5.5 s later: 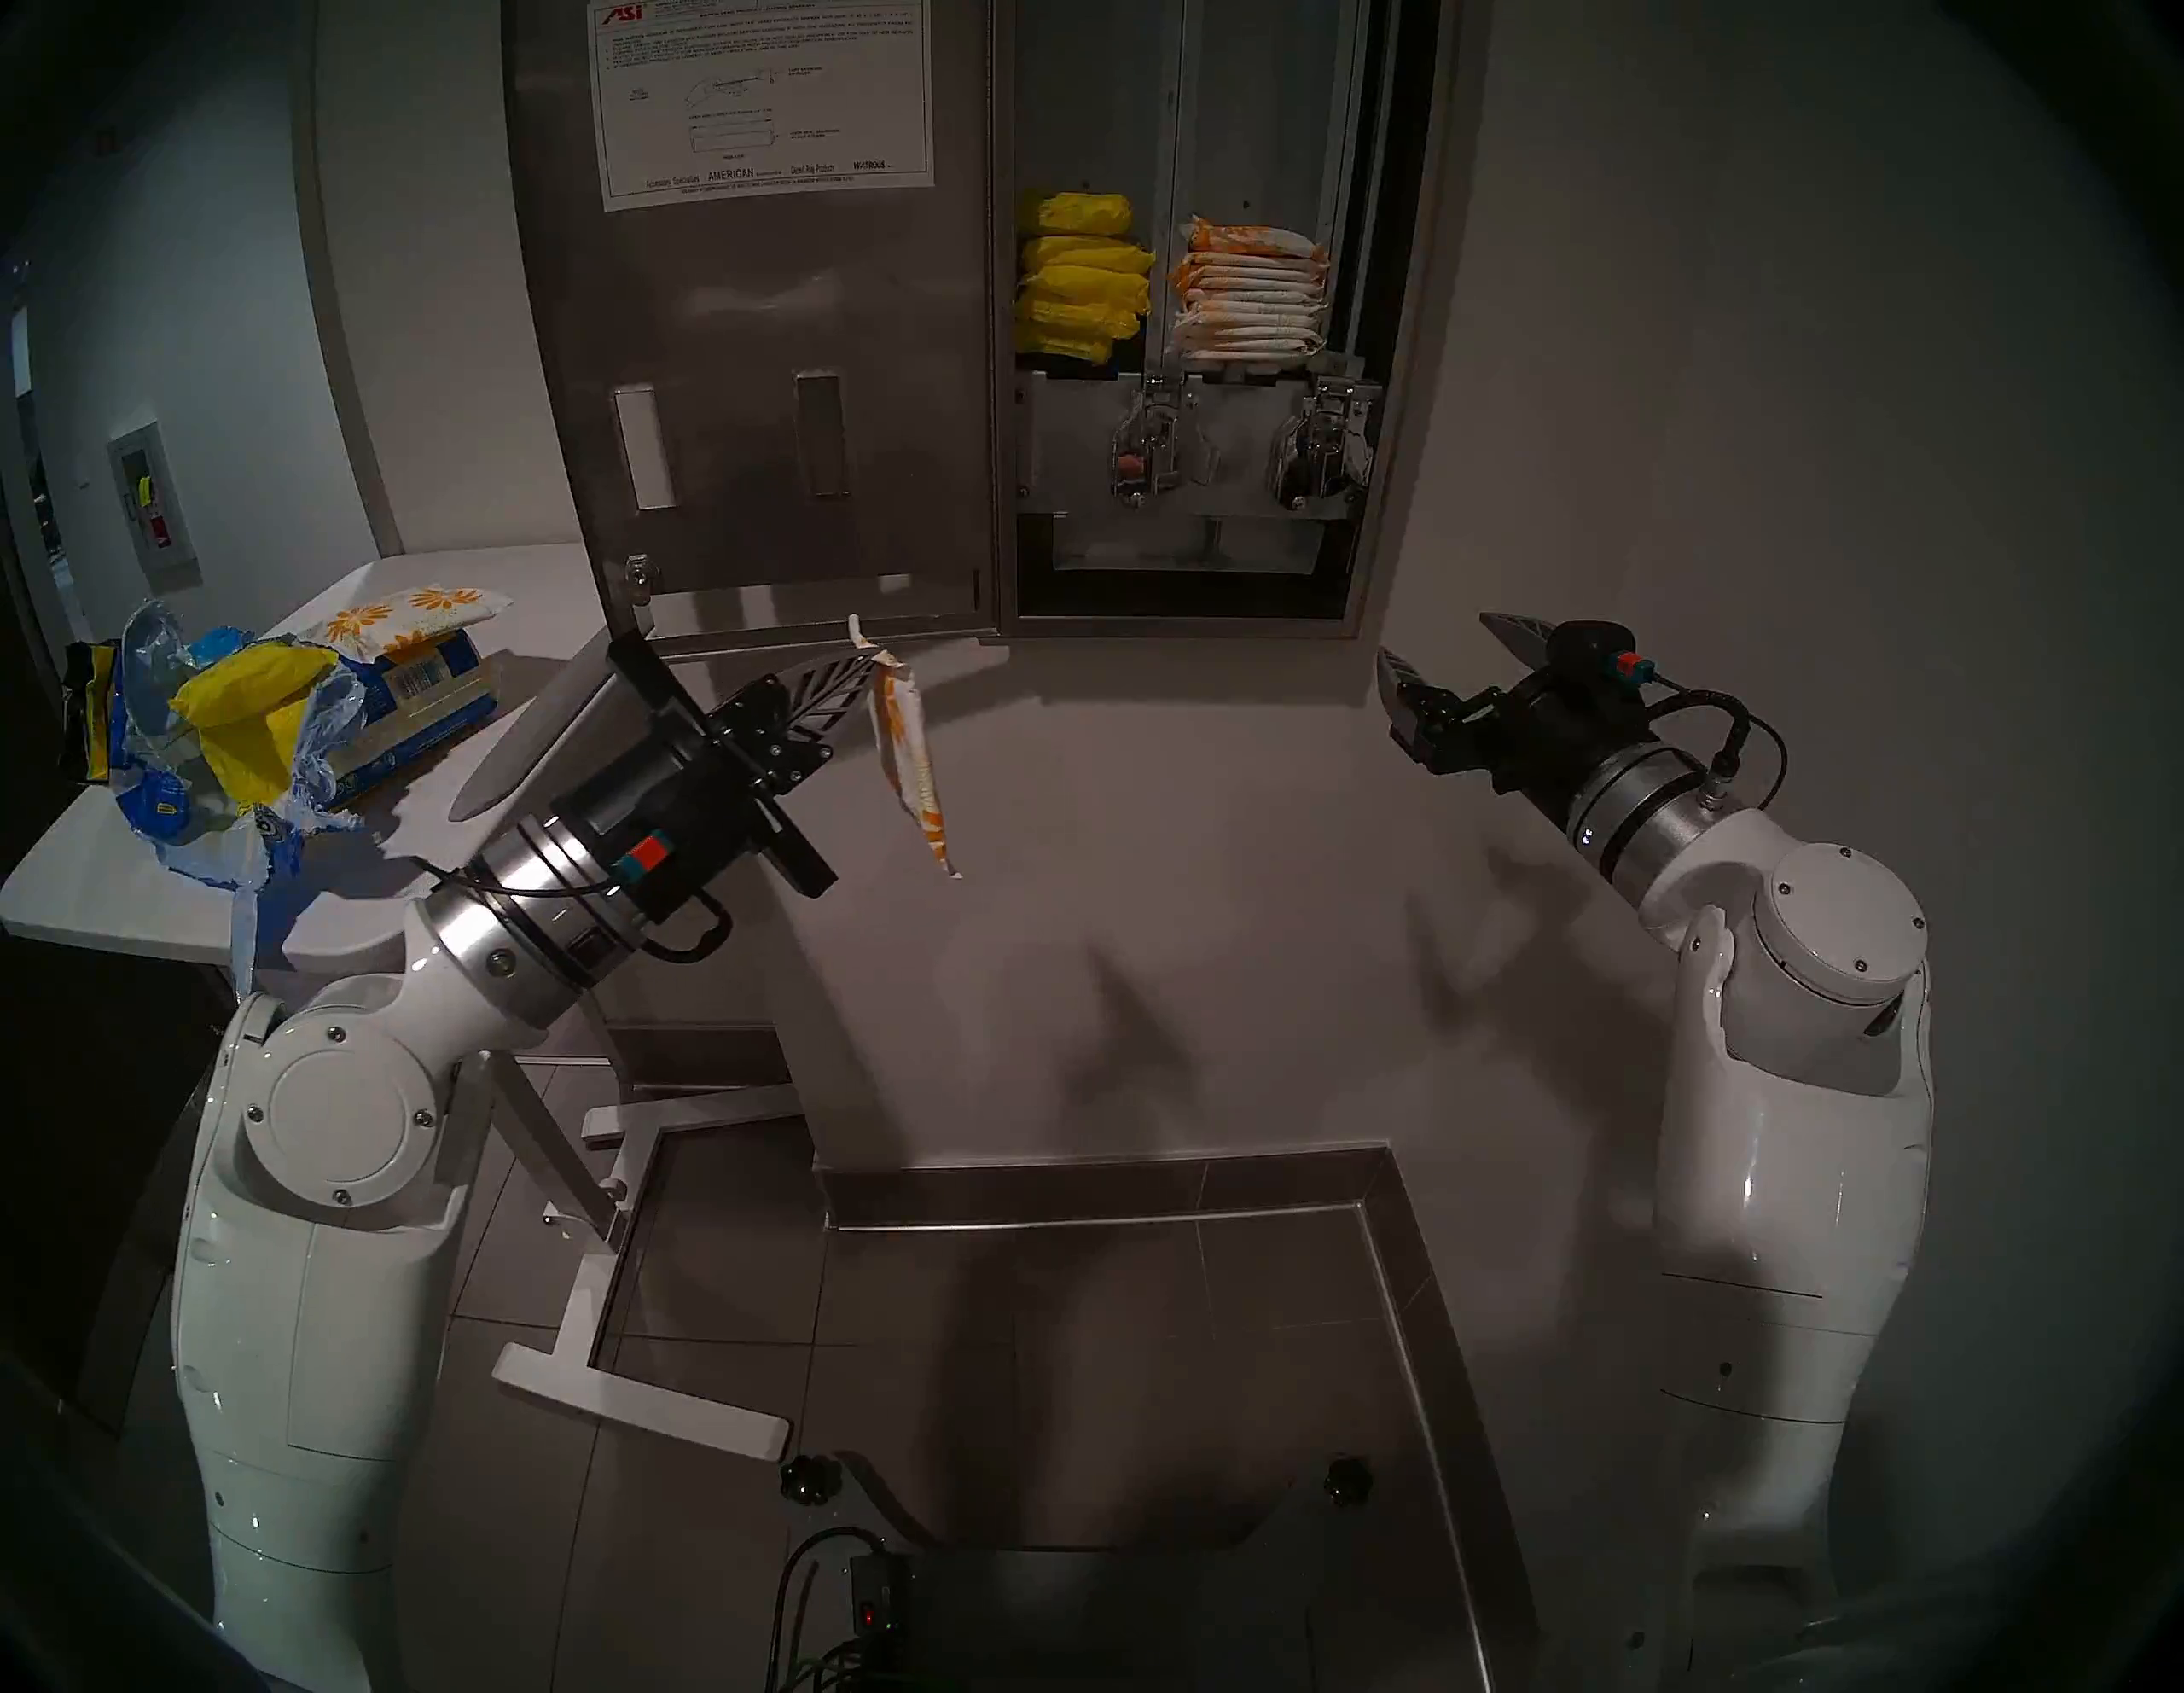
white pad with orange flowers: (908, 754) (1007, 737) (1060, 718) (1047, 709) stops
robot's left gripper: (821, 693)/(825, 698) (930, 674)/(934, 679) (982, 664)/(986, 669) (976, 654)/(980, 658) stops
robot's right gripper: (1521, 647)/(1421, 681) (1521, 647)/(1421, 681) (1521, 647)/(1421, 681) (1518, 649)/(1419, 681) (1490, 637)/(1396, 667) (1477, 634)/(1387, 664) (1507, 659)/(1420, 698) (1456, 646)/(1370, 685) (1372, 633)/(1276, 673) (1286, 675)/(1186, 722) (1212, 693)/(1107, 744)

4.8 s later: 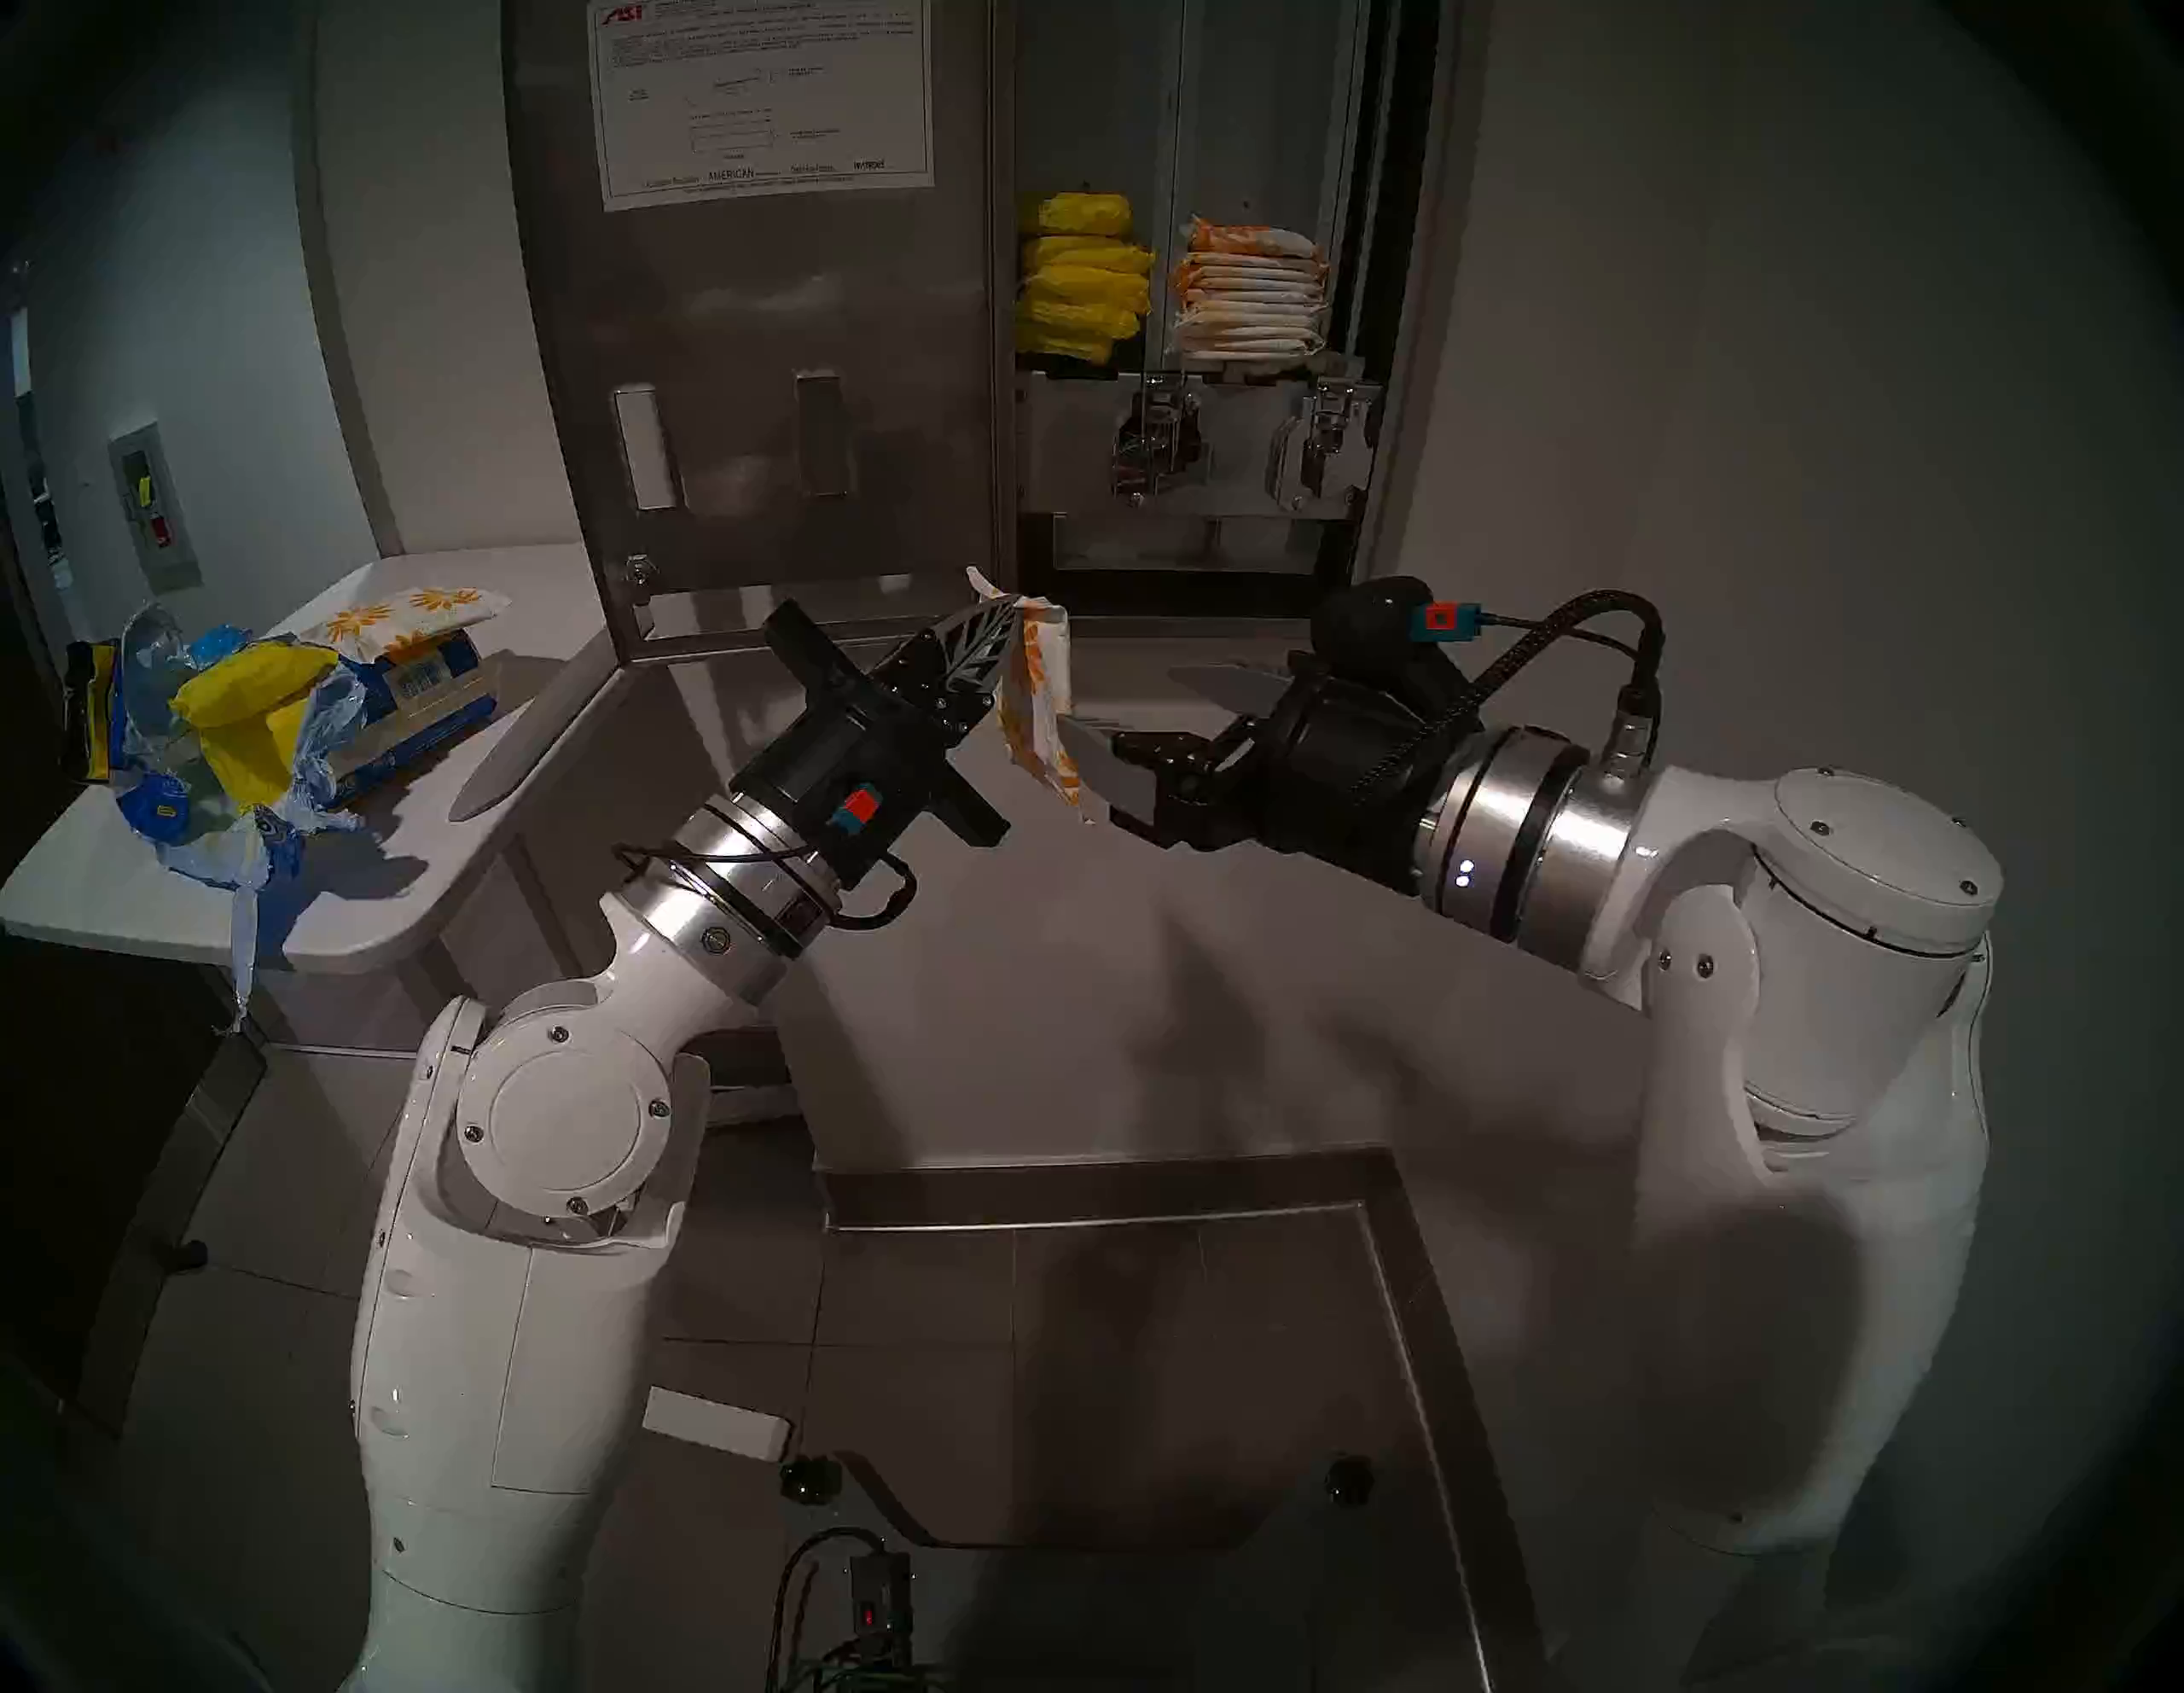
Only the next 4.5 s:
white pad with orange flowers: (1041, 700) (1041, 699) (1041, 697) (1041, 696) (1050, 686) (1055, 674) (1043, 680) (1051, 667) (1077, 675) (1116, 696)
robot's left gripper: (969, 645)/(973, 650) (969, 645)/(973, 650) (969, 645)/(973, 650) (969, 645)/(973, 650) (969, 645)/(973, 650) (969, 645)/(973, 650) (967, 646)/(971, 650) (945, 578)/(1042, 686) (894, 497)/(1031, 623) (766, 537)/(916, 643)
robot's right gripper: (1234, 693)/(1134, 745) (1186, 690)/(1077, 743) (1139, 712)/(1028, 768) (1171, 689)/(1056, 743) (1205, 679)/(1090, 734) (1137, 700)/(1090, 724) (1103, 707)/(1081, 719) (1122, 714)/(1119, 715) (1143, 756)/(1140, 758) (1188, 748)/(1186, 750)

